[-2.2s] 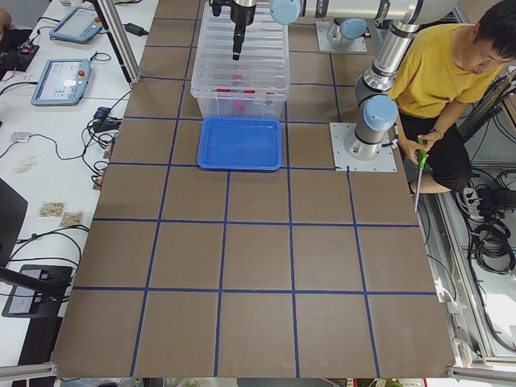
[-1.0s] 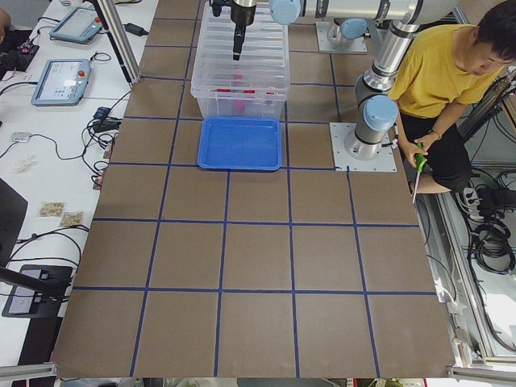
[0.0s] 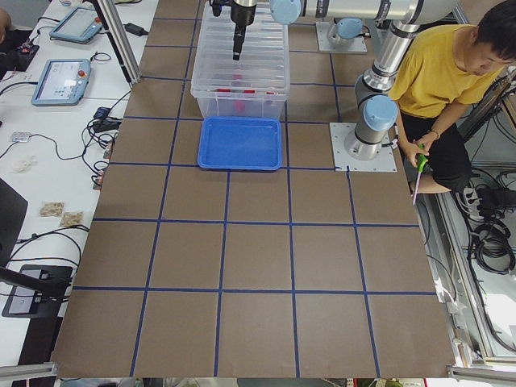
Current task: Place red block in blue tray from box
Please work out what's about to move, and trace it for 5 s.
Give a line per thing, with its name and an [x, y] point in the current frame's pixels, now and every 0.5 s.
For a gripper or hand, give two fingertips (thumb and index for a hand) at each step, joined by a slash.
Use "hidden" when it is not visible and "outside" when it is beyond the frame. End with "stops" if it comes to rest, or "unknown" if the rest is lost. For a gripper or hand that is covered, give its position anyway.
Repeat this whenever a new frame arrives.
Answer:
clear plastic box lid: [243, 44] [243, 43] [243, 42] [243, 40] [243, 39] [243, 36] [243, 32] [243, 27] [244, 22] [244, 20] [244, 18]
green-handled reacher stick: [419, 173] [421, 176] [421, 177] [420, 177] [420, 177] [420, 177] [423, 179] [427, 181] [433, 183] [443, 189] [453, 195]
human hand on the left: [426, 154]/[417, 167] [429, 155]/[419, 168] [429, 155]/[419, 168] [428, 155]/[419, 168] [428, 156]/[418, 168] [428, 156]/[418, 168] [428, 158]/[419, 170] [427, 161]/[420, 171] [427, 165]/[421, 175] [427, 177]/[423, 187] [427, 189]/[424, 199]
human hand on the right: [416, 142]/[423, 152] [420, 143]/[425, 153] [420, 143]/[425, 153] [420, 143]/[425, 153] [419, 143]/[425, 153] [419, 143]/[425, 153] [421, 144]/[428, 154] [425, 146]/[432, 155] [431, 148]/[437, 156] [444, 150]/[450, 159] [457, 152]/[463, 162]
robot's right gripper: outside [236, 1]/outside [238, 5]/outside [240, 5]/outside [241, 5]/outside [242, 2]/outside outside outside outside outside outside

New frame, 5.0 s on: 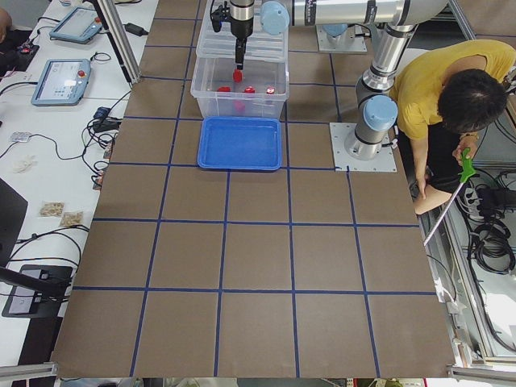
green-handled reacher stick: [453, 195] [450, 194] [448, 194] [451, 195] [455, 196] [455, 196] [451, 195] [447, 193] [441, 190] [436, 187] [433, 184]
human hand on the left: [427, 189]/[424, 199] [426, 191]/[424, 201] [426, 192]/[423, 202] [425, 193]/[422, 204] [424, 194]/[420, 205] [430, 187]/[432, 192] [440, 173]/[454, 168] [446, 165]/[460, 160] [449, 159]/[454, 161] [452, 154]/[449, 162] [456, 145]/[458, 148]
human hand on the right: [457, 152]/[464, 162] [454, 151]/[460, 162] [452, 151]/[457, 161] [456, 152]/[462, 162] [459, 153]/[466, 163] [459, 152]/[466, 162] [455, 149]/[461, 160] [450, 148]/[456, 158] [445, 148]/[450, 158] [439, 147]/[444, 157] [436, 146]/[441, 155]
robot's left gripper: [240, 71]/[242, 55] [238, 73]/[240, 57] [237, 77]/[240, 62] [236, 84]/[239, 69] [237, 87]/[240, 73] [235, 91]/[238, 77] [236, 96]/[239, 82] [237, 100]/[240, 86] [235, 102]/[242, 88] [234, 103]/[243, 91] [232, 106]/[245, 95]

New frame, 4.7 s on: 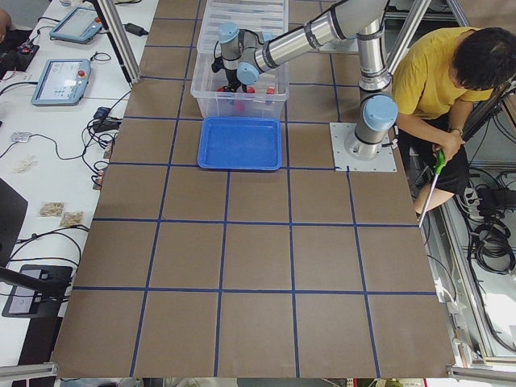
red block: [239, 106] [239, 106] [239, 105] [240, 105] [241, 104] [238, 94] [241, 84] [245, 74] [246, 76] [243, 91] [240, 107]
green-handled reacher stick: [433, 185] [432, 183] [439, 187] [446, 192] [453, 196] [453, 196] [456, 198] [460, 200] stops
human hand on the left: [453, 152]/[446, 163] [459, 140]/[469, 135] [447, 157]/[454, 156] [433, 179]/[435, 183] [420, 197]/[418, 207] [423, 194]/[420, 205] [425, 191]/[421, 201] [426, 188]/[421, 196] [426, 181]/[422, 189] stops
human hand on the right: [437, 147]/[442, 156] [436, 145]/[441, 154] [443, 148]/[448, 157] [451, 151]/[457, 160] [458, 153]/[464, 163] [458, 154]/[465, 163] [463, 156]/[470, 165] [470, 157]/[477, 166] stops
robot's left gripper: [233, 105]/[244, 93] [232, 106]/[245, 96] [232, 108]/[245, 98] [236, 108]/[242, 103] [237, 107]/[241, 104] [234, 100]/[238, 97] [232, 90]/[235, 86] [240, 78]/[242, 74] [242, 78]/[244, 74] [235, 98]/[236, 93] [234, 115]/[235, 110]

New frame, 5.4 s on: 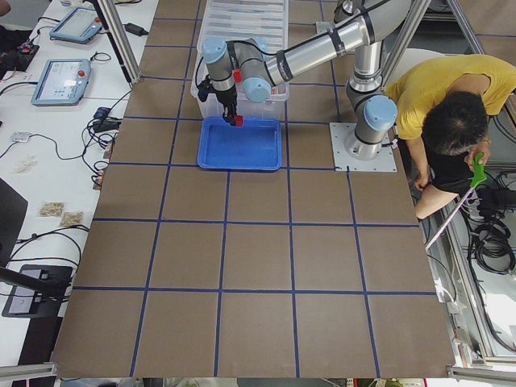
red block: [238, 121] [224, 140] [214, 146] stops
green-handled reacher stick: [460, 200] [458, 200] [457, 199] [457, 198] [455, 197] [454, 196] [452, 195] [450, 195] [447, 194] [443, 193] [440, 192]
human hand on the left: [427, 182]/[420, 190] [425, 192]/[422, 202] [427, 189]/[422, 200] [424, 189]/[420, 197] [420, 186]/[417, 195] [418, 183]/[414, 192] [415, 180]/[411, 189] [417, 185]/[413, 195] stops
human hand on the right: [470, 158]/[476, 167] [466, 159]/[473, 168] [464, 158]/[471, 167] [462, 156]/[469, 165] [460, 155]/[467, 164] [458, 155]/[465, 164] [456, 154]/[463, 163] [454, 154]/[460, 162] [450, 153]/[456, 162] [446, 152]/[452, 161] [442, 152]/[448, 161]
robot's left gripper: [233, 129]/[234, 124] [228, 138]/[230, 124] [223, 128]/[226, 111] [226, 93]/[229, 77] [238, 63]/[240, 48] [244, 60]/[245, 45] [249, 56]/[251, 41] stops

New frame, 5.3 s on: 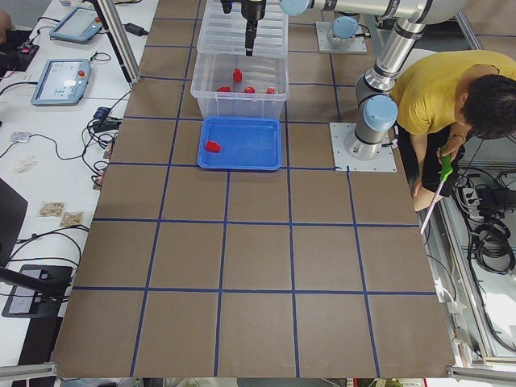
clear plastic box lid: [244, 15] [244, 15] [244, 15] [244, 15] [244, 15] [244, 15] [244, 18] [244, 22] [244, 26] [243, 29] [243, 33]
green-handled reacher stick: [438, 191] [437, 190] [438, 190] [439, 191] [440, 191] [440, 191] [436, 188] [431, 185] [425, 182] [425, 189] [430, 202]
human hand on the left: [419, 187]/[414, 196] [415, 180]/[410, 189] [416, 178]/[411, 187] [418, 179]/[413, 187] [418, 179]/[414, 187] [419, 180]/[415, 188] [421, 180]/[416, 188] [423, 175]/[417, 184] [428, 160]/[421, 171] [433, 163]/[425, 175] [438, 178]/[430, 187]
human hand on the right: [440, 152]/[446, 160] [438, 151]/[444, 160] [440, 151]/[446, 160] [442, 151]/[448, 160] [443, 151]/[449, 160] [443, 151]/[450, 160] [437, 149]/[444, 158] [431, 147]/[437, 156] [426, 144]/[431, 154] [440, 145]/[443, 154] [464, 148]/[465, 156]

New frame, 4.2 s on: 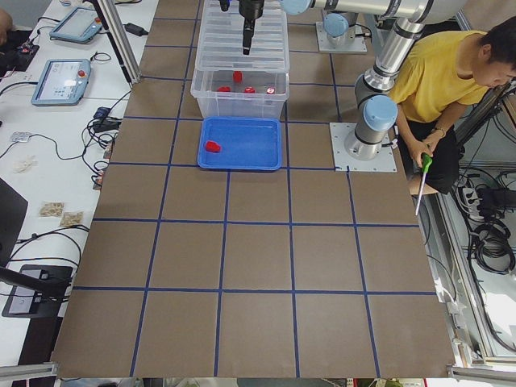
clear plastic box lid: [244, 27] [243, 31] [243, 34] [243, 37] stops
green-handled reacher stick: [422, 181] [427, 194] [431, 207] [436, 220] [468, 283] [493, 331] hidden hidden hidden hidden hidden
human hand on the left: [430, 154]/[422, 167] [435, 168]/[427, 179] [440, 183]/[432, 191] [446, 197]/[437, 203] [483, 251]/[476, 257] [512, 292]/[506, 298] outside outside outside outside outside
human hand on the right: [424, 143]/[429, 153] [448, 146]/[451, 155] [473, 150]/[472, 157] [497, 153]/[494, 159] outside outside outside outside outside outside outside
robot's right gripper: outside outside outside outside [248, 0]/outside outside outside outside outside outside outside

